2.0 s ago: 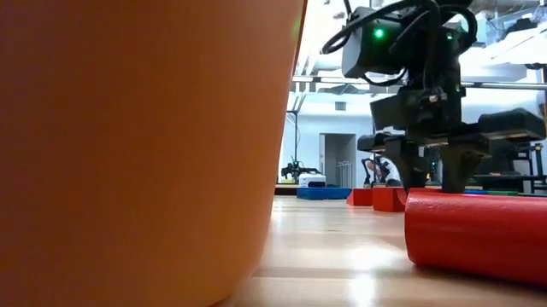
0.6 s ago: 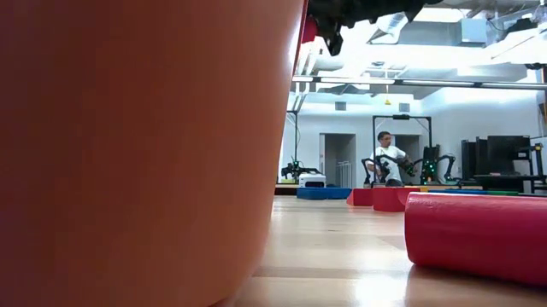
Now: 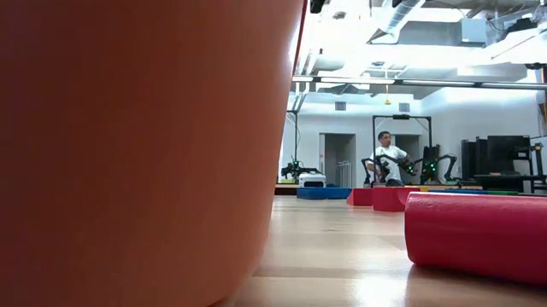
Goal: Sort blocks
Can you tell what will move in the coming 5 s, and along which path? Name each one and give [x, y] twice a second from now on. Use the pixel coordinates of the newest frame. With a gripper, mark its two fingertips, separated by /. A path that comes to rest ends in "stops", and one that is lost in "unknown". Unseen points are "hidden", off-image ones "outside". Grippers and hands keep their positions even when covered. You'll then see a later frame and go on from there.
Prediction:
robot's left gripper: [271, 5]/outside outside outside outside [278, 12]/outside [241, 94]/[248, 86] [234, 140]/[241, 136] [233, 156]/[238, 155] [233, 158]/[240, 157] [232, 148]/[240, 146] [244, 95]/[252, 89]
robot's right gripper: outside outside outside outside outside/[290, 14] [312, 45]/[321, 63] [307, 31]/[315, 53] [307, 24]/[313, 48] [306, 24]/[313, 48] [307, 25]/[313, 48] [311, 41]/[319, 60]

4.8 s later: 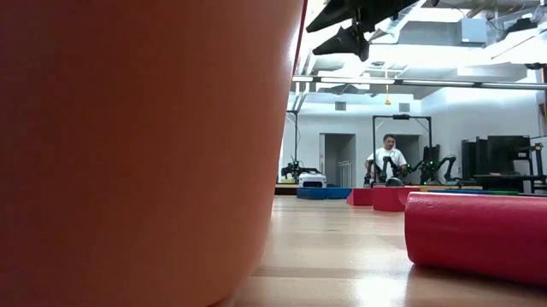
yellow block: [417, 193] [417, 193] [417, 193] [417, 193] [416, 193] [414, 193] [347, 60] hidden hidden hidden hidden
robot's left gripper: [241, 113]/[248, 111] [241, 88]/[250, 84] [235, 43]/[244, 37] [217, 44]/[225, 37] [211, 44]/[220, 38] [212, 44]/[220, 38] [237, 55]/[245, 46] outside outside outside outside
robot's right gripper: [308, 32]/[315, 53] [319, 54]/[327, 72] [368, 120]/[380, 126] [403, 173]/[418, 172] [409, 191]/[424, 189] [405, 196]/[412, 195] [327, 57]/[328, 65] outside outside outside outside/[299, 0]

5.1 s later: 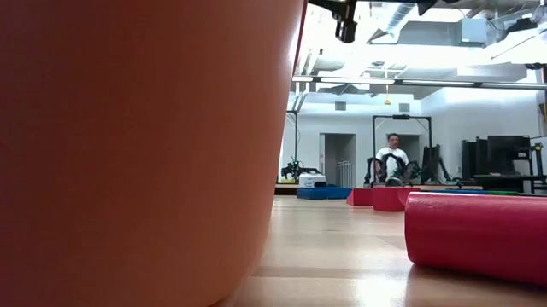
robot's left gripper: outside outside outside outside [149, 4]/outside [143, 98]/[149, 83] [170, 112]/[177, 104] [192, 129]/[198, 124] [179, 164]/[184, 164] [175, 177]/[186, 176] [196, 61]/[202, 33]
robot's right gripper: outside/[301, 6] outside/[305, 22] [309, 4]/[310, 35] [337, 35]/[343, 62] [386, 105]/[402, 117] [379, 96]/[392, 111] [378, 90]/[388, 106] [377, 90]/[387, 105] [377, 88]/[385, 104] [377, 88]/[385, 104] [378, 76]/[382, 95]

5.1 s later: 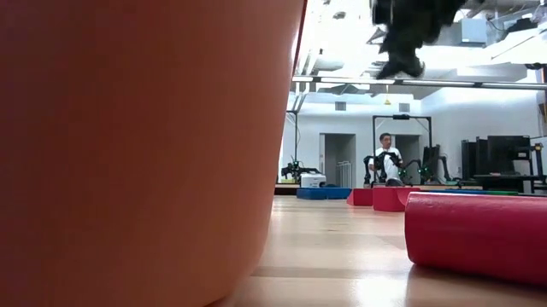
red cylinder block: [482, 236] [482, 236] [482, 236] [482, 236] [483, 235] [485, 230] [484, 211] [453, 132] [375, 81] [317, 113] hidden
robot's left gripper: [199, 48]/[202, 20] [220, 41]/[217, 34] [230, 46]/[224, 41] [227, 51]/[220, 45] [226, 52]/[219, 45] [222, 54]/[214, 47] [220, 54]/[212, 48] [226, 49]/[222, 41] [228, 30]/[230, 16] [198, 16]/[203, 5] [202, 28]/[207, 25]
robot's right gripper: [375, 56]/[375, 79] outside/[411, 8] outside/[429, 12] [460, 55]/[444, 110] [491, 171]/[467, 184] [512, 258]/[479, 245] [498, 271]/[477, 258] [461, 135]/[451, 135] [372, 84]/[368, 86] [320, 118]/[319, 120] [260, 56]/[263, 64]

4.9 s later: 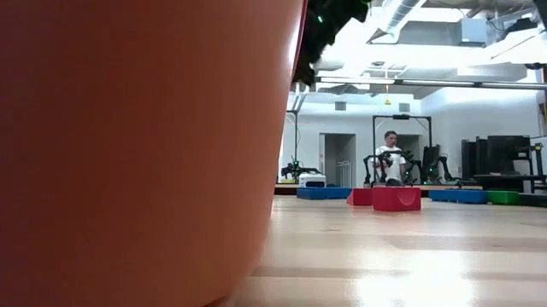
robot's left gripper: [188, 28]/[195, 21] [235, 14]/[242, 5] outside outside outside outside outside outside [257, 3]/outside [263, 3]/outside [252, 25]/[254, 17]
robot's right gripper: [270, 83]/[272, 89] [277, 23]/[278, 33] [276, 1]/[275, 11] outside/[268, 8] outside/[266, 8] [269, 2]/[268, 13] [269, 1]/[268, 11] outside/[267, 9] outside/[265, 7] outside/[264, 5] [274, 5]/[273, 22]

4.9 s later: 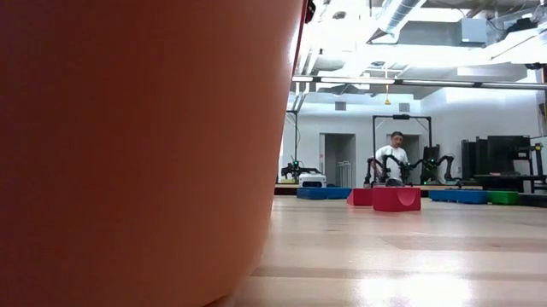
robot's left gripper: [253, 22]/[256, 14] [249, 72]/[252, 66] [227, 133]/[232, 129] [228, 139]/[232, 137] [232, 138]/[240, 137] [237, 125]/[246, 122] [237, 78]/[245, 73] [241, 36]/[247, 25] [236, 27]/[242, 16] [234, 24]/[240, 12] [234, 24]/[240, 12]
robot's right gripper: outside/[269, 16] [290, 16]/[290, 34] outside/[299, 17] outside/[294, 12] outside/[292, 5] outside/[295, 12] [325, 29]/[330, 41] [350, 100]/[354, 108] [415, 145]/[393, 151] [408, 181]/[383, 177] [417, 200]/[390, 194]

